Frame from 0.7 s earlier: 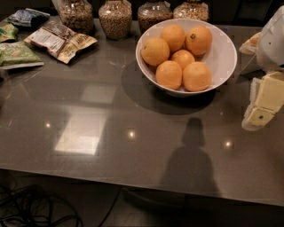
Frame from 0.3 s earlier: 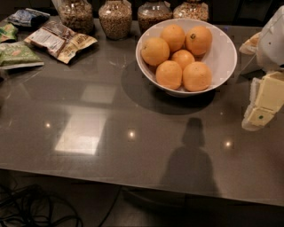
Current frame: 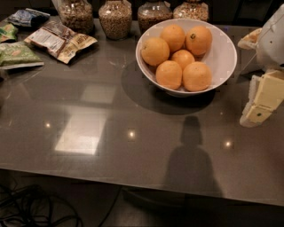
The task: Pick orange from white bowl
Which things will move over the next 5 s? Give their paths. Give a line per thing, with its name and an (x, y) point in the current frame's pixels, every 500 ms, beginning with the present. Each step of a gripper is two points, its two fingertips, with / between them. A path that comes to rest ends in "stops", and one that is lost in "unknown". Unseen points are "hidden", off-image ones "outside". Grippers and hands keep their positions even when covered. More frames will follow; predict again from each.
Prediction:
robot gripper: (238, 45)/(243, 124) (220, 20)/(226, 103) (210, 9)/(216, 88) (203, 5)/(209, 75) (197, 0)/(203, 62) (190, 2)/(200, 51) (183, 4)/(197, 40) (186, 8)/(200, 45) (189, 12)/(202, 50) (191, 15)/(203, 53) (188, 20)/(202, 55)

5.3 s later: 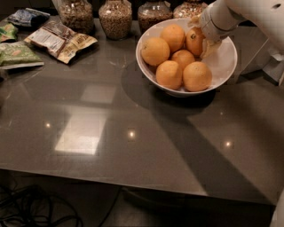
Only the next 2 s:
orange with dark stem: (198, 41) (198, 42) (200, 43) (202, 44) (205, 45)
robot gripper: (189, 24)/(201, 58) (188, 27)/(200, 58) (189, 29)/(202, 59) (192, 31)/(206, 60) (194, 33)/(210, 62)

